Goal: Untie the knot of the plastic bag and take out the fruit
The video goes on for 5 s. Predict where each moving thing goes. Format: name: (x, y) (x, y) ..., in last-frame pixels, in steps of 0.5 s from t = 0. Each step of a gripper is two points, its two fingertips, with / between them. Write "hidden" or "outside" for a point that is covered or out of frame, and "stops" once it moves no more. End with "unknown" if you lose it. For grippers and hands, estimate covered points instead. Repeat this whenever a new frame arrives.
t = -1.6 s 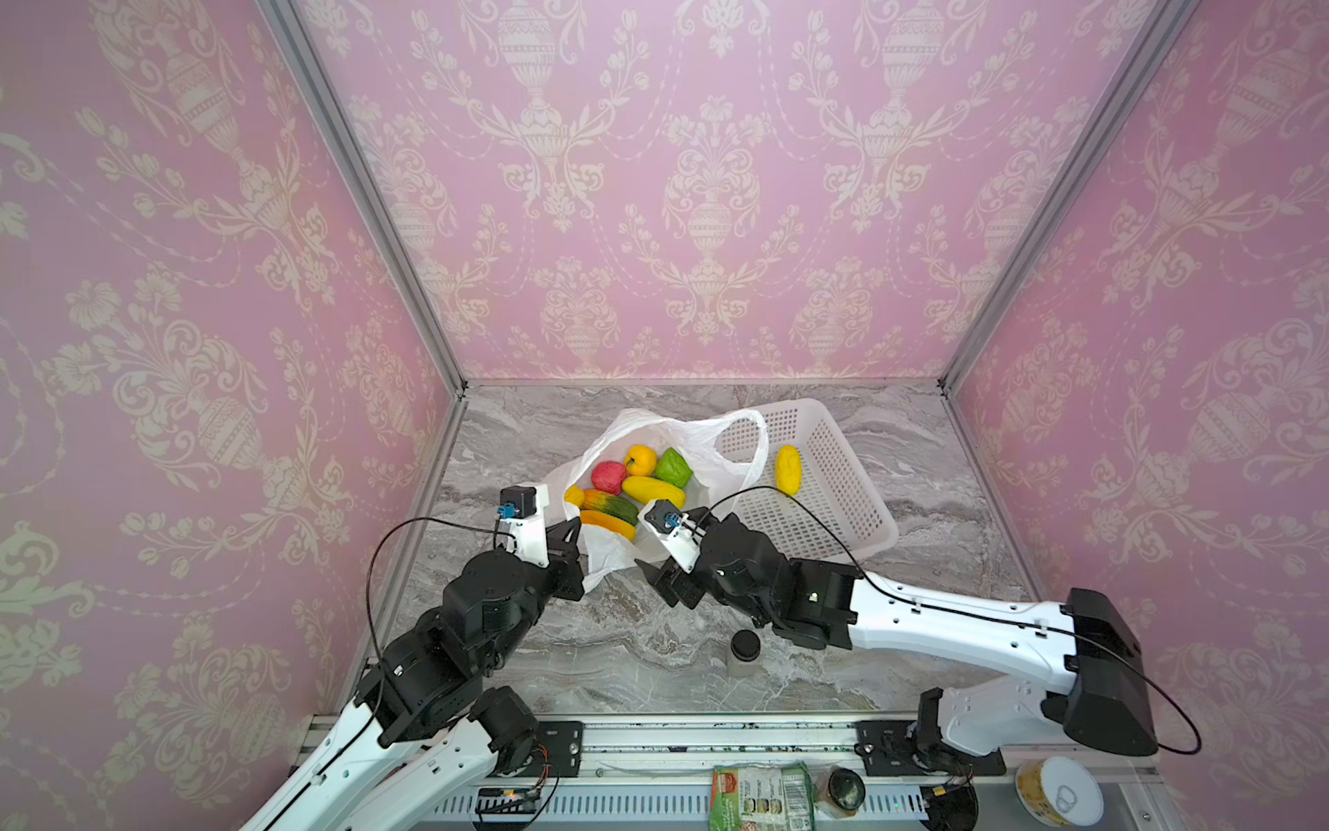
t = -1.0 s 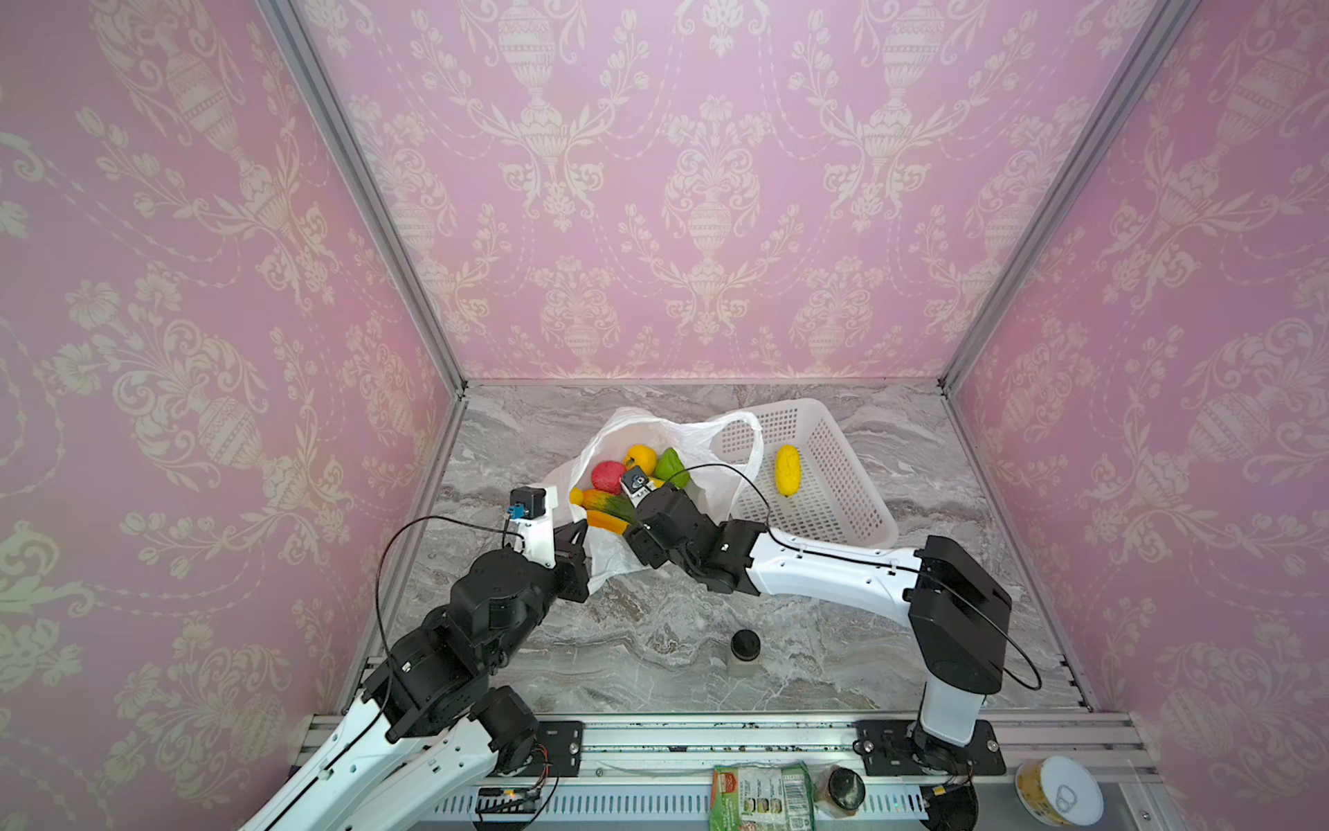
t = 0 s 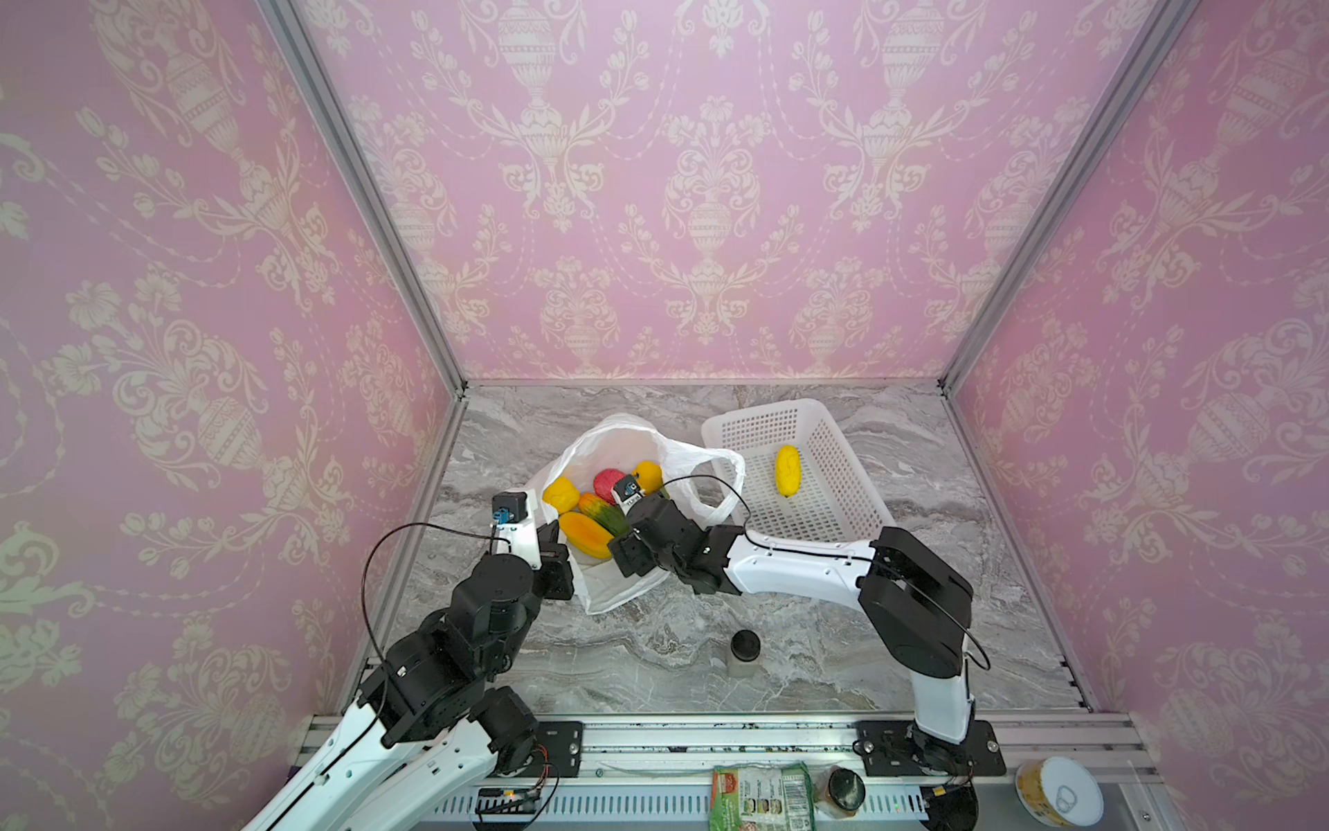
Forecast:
long orange-yellow fruit: (588, 536) (585, 535) (585, 534) (610, 515) (640, 512) (734, 476) (812, 457) (790, 465) (797, 469) (808, 478) (816, 480)
round yellow lemon: (561, 494) (561, 493) (561, 492) (560, 492) (557, 492) (558, 492) (559, 492) hidden (567, 524) stops
robot's left gripper: (556, 524)/(558, 524) (558, 524)/(559, 524) (561, 523)/(562, 523) (556, 527)/(557, 527) (549, 527)/(550, 527) (552, 526)/(553, 526) (554, 523)/(556, 523) (567, 505)/(568, 506) (563, 552)/(565, 552) (558, 545)/(560, 545) (570, 550)/(571, 550)
robot's right gripper: (611, 543)/(650, 516) (589, 564)/(623, 534) (597, 559)/(615, 543) (618, 543)/(632, 532) (643, 550)/(656, 538) (734, 511)/(749, 500) (810, 479)/(827, 478) (776, 491)/(791, 489) (795, 491)/(810, 491) (789, 485)/(828, 487) (746, 484)/(775, 471)

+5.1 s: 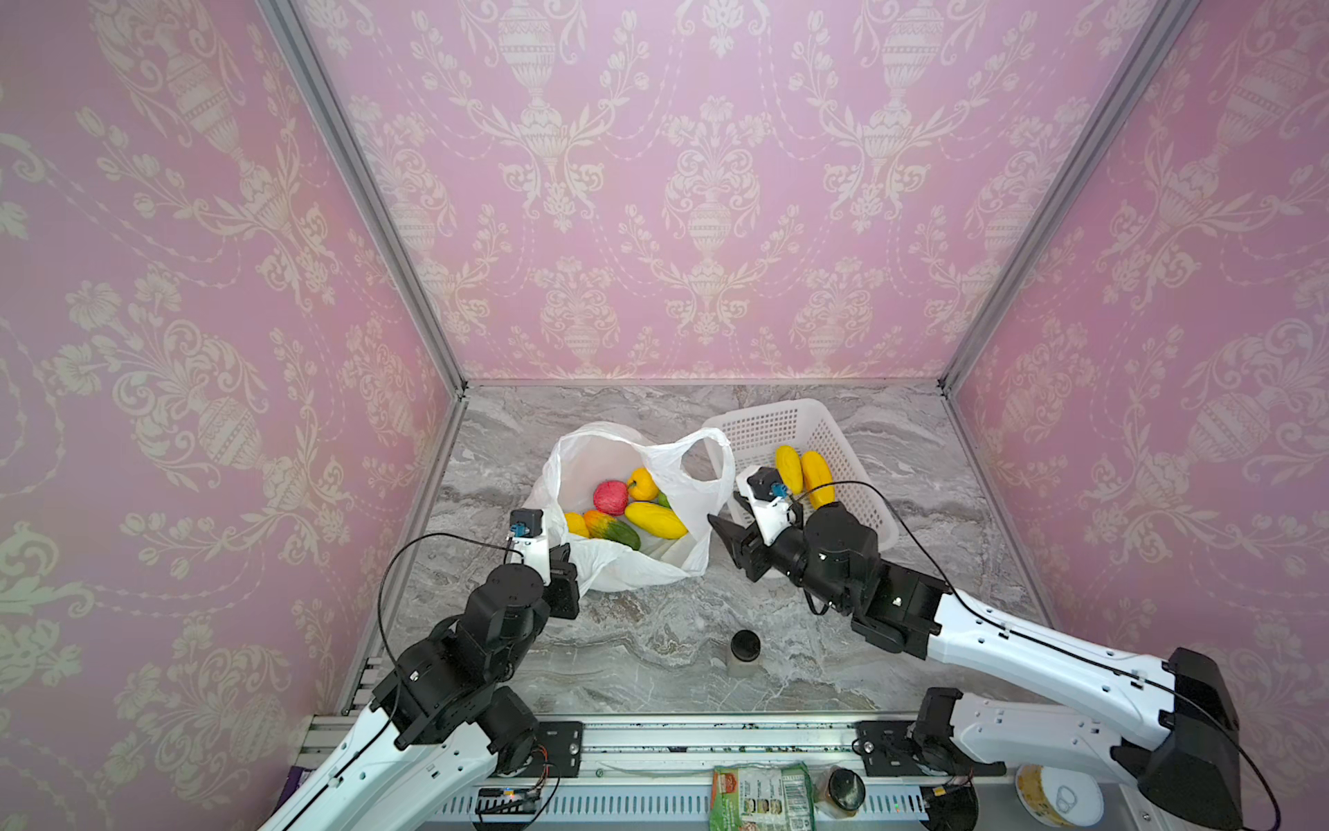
white plastic bag: (629, 507) (626, 507) (623, 507) (612, 534) (611, 542) (607, 535) (606, 526) stops
green and orange papaya: (613, 532) (612, 532) (611, 532) (604, 532) (601, 530) (597, 527) (595, 524) (606, 532) (652, 523) (715, 503) (805, 472)
robot's right gripper: (709, 515)/(733, 495) (637, 528)/(651, 516) (610, 569)/(631, 544) (591, 635)/(614, 586) (596, 610)/(621, 568) (598, 553)/(626, 523) (590, 549)/(617, 521) (606, 553)/(622, 536) (623, 537)/(641, 519) (709, 514)/(731, 499) (792, 482)/(813, 483)

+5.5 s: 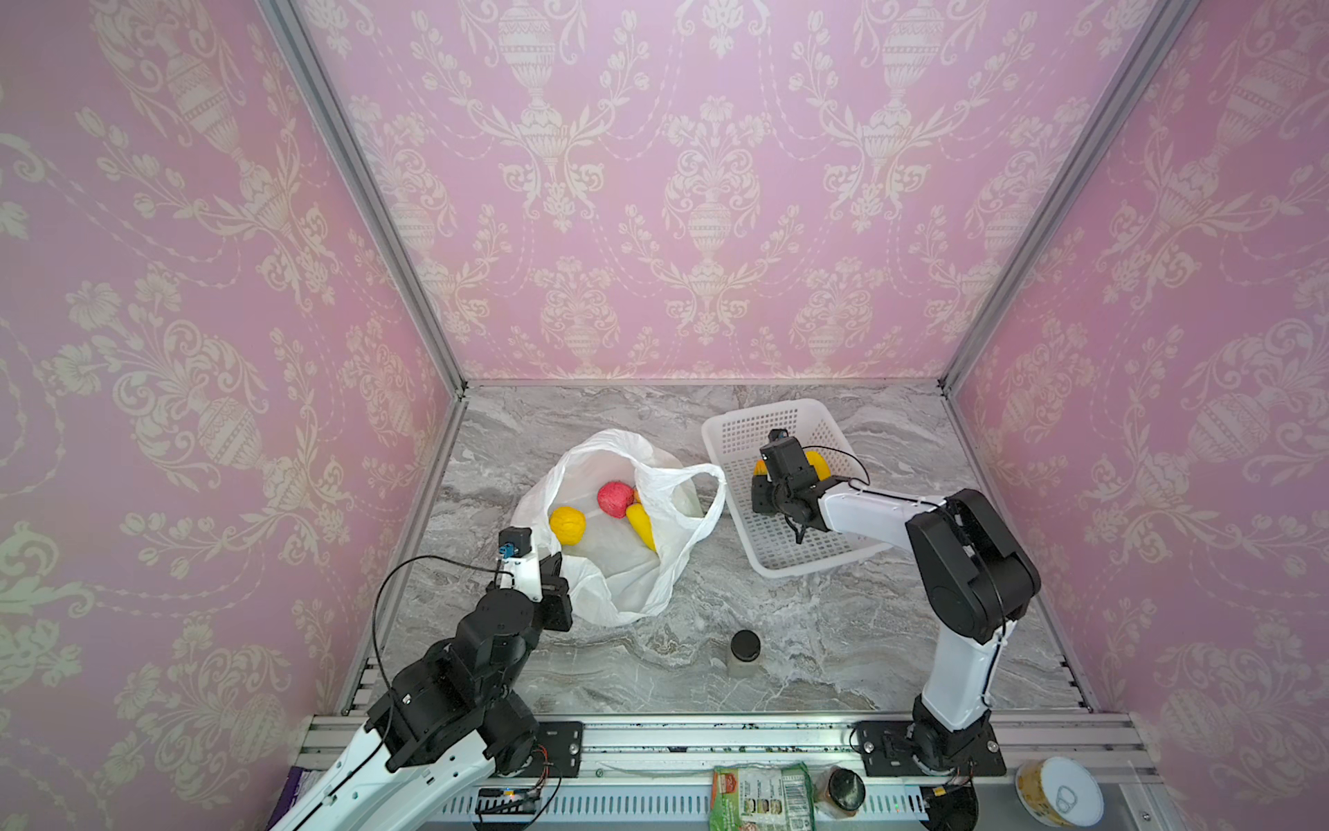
round red fruit: (617, 499) (617, 499) (617, 499) (617, 499) (617, 499) (617, 497) (615, 497) (615, 497) (615, 497) (619, 503) (634, 524)
round yellow lemon: (567, 524) (567, 524) (567, 524) (567, 524) (567, 524) (567, 524) (569, 525) (569, 526) (569, 526) (569, 528) (589, 541)
robot's right gripper: (756, 489)/(775, 489) (746, 480)/(782, 478) (767, 467)/(813, 465) (697, 536)/(732, 493) (625, 581)/(645, 545) (612, 542)/(632, 521) (642, 530)/(663, 511) (648, 526)/(667, 509) (649, 535)/(664, 522) (636, 531)/(650, 518) (649, 535)/(660, 522)

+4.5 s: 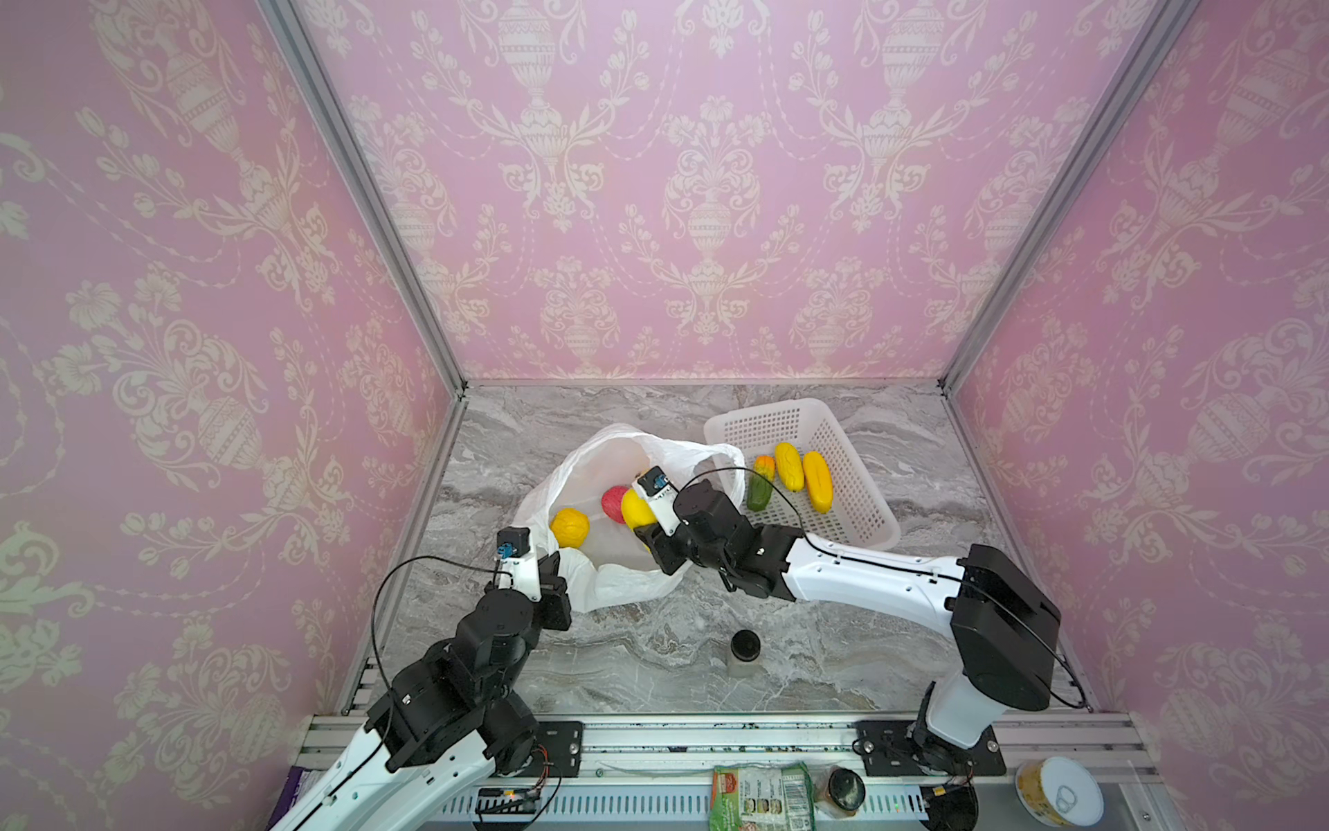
large yellow mango: (642, 515) (663, 519) (675, 513) (649, 501) (635, 470) (658, 474) (683, 472) (799, 458) (791, 505) (789, 519) (789, 519)
round red fruit: (619, 503) (634, 524) (649, 536) (639, 534) (619, 526) stops
round yellow lemon: (569, 528) (589, 541) stops
robot's right gripper: (636, 531)/(650, 518) (649, 535)/(660, 522) (677, 518)/(688, 507) (610, 518)/(620, 508) (628, 480)/(641, 468) (646, 477)/(659, 466) (675, 475)/(685, 468) (818, 444)/(832, 443) (782, 510)/(801, 509) (782, 497)/(821, 498) (767, 478)/(805, 467)

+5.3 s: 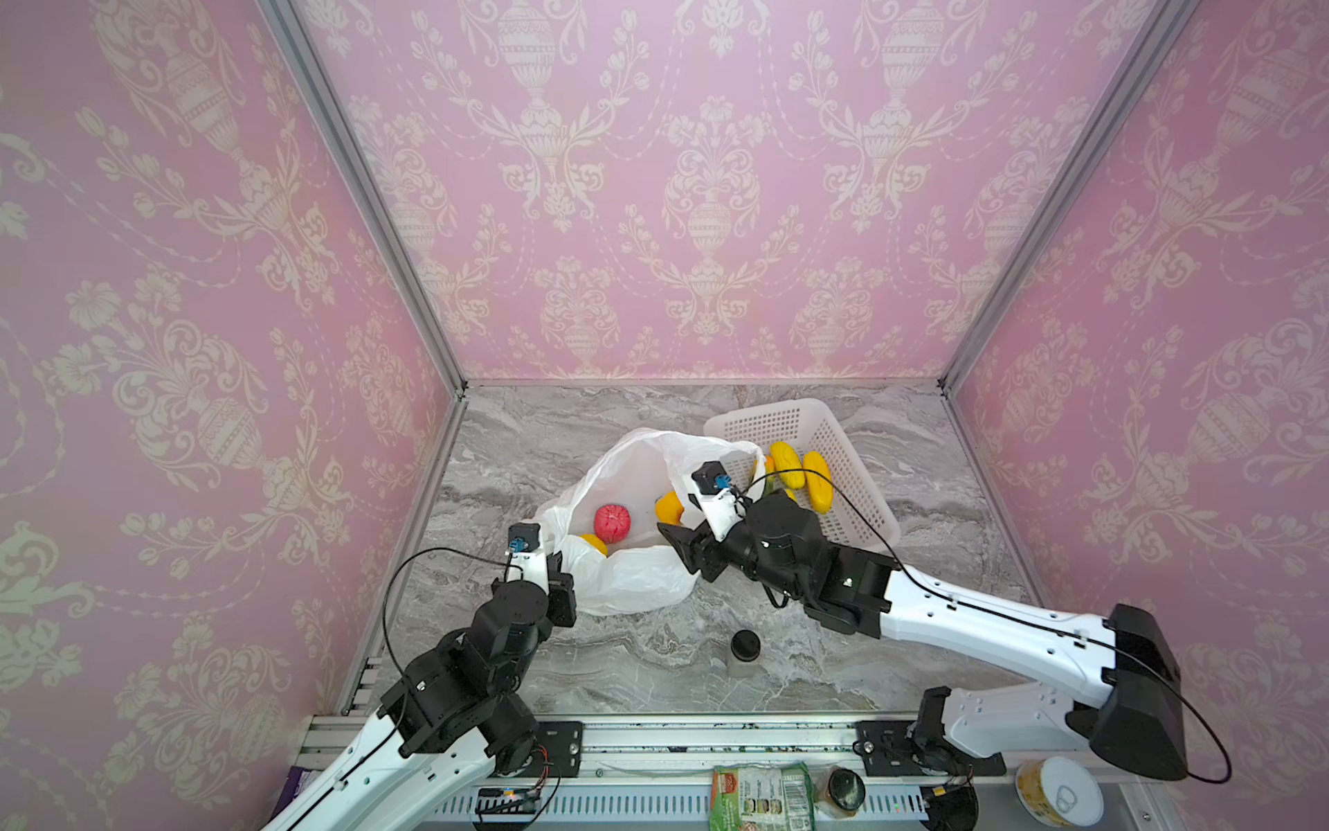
round yellow lemon: (592, 551) (588, 548) (585, 546) (585, 544) (587, 540) (581, 535) (575, 526) stops
robot's right gripper: (660, 525)/(688, 498) (637, 572)/(657, 551) (613, 615)/(635, 580) (613, 602)/(642, 558) (619, 546)/(648, 517) (596, 539)/(634, 509) (600, 529)/(630, 510) (624, 512)/(650, 496) (629, 521)/(653, 505) (584, 590)/(623, 556) (594, 523)/(639, 500)

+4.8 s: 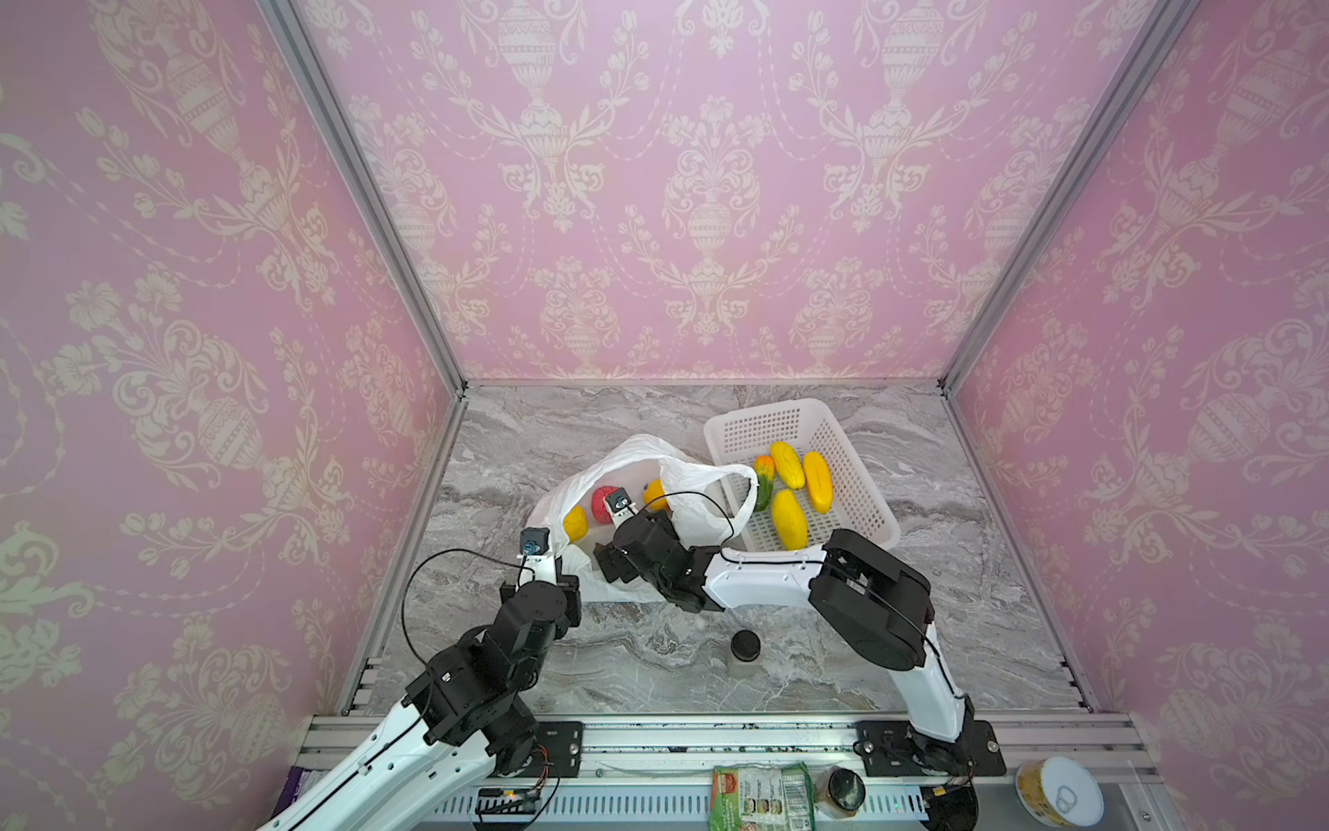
round red fruit: (608, 505) (605, 501) (603, 503) (604, 503) (604, 503) (604, 503) (609, 510) (621, 529) (649, 509) (722, 483) (818, 462)
small golden pear: (658, 494) (658, 490) hidden (658, 488) (658, 488) (656, 488) hidden (675, 501) hidden hidden (683, 505)
robot's right gripper: (598, 545)/(641, 518) (589, 521)/(632, 499) (603, 525)/(628, 511) (613, 542)/(631, 525) (606, 525)/(628, 507) (589, 516)/(627, 495) (600, 518)/(619, 507) (610, 544)/(629, 525) (653, 511)/(676, 493) (672, 496)/(697, 480) (805, 462)/(834, 461)

